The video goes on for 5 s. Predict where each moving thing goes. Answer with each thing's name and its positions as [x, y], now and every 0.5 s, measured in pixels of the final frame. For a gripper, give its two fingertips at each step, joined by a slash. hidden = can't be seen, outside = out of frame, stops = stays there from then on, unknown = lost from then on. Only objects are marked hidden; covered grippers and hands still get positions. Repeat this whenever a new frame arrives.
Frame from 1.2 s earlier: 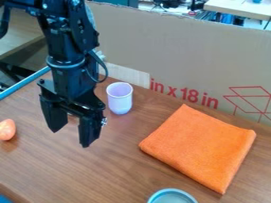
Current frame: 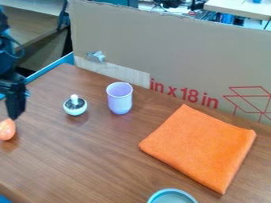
orange egg-shaped ball: [6, 130] [6, 130] [6, 130] [6, 130] [8, 131] [26, 102] [42, 86] [51, 90] stops
black robot gripper: [0, 109]/[13, 119] [0, 121]/[10, 129] [0, 127]/[15, 134] [0, 132]/[20, 137] [0, 133]/[21, 136] [18, 105]/[37, 108] [34, 90]/[52, 92] [44, 94]/[63, 95] [44, 93]/[66, 94] [43, 87]/[66, 88] [39, 72]/[64, 77]

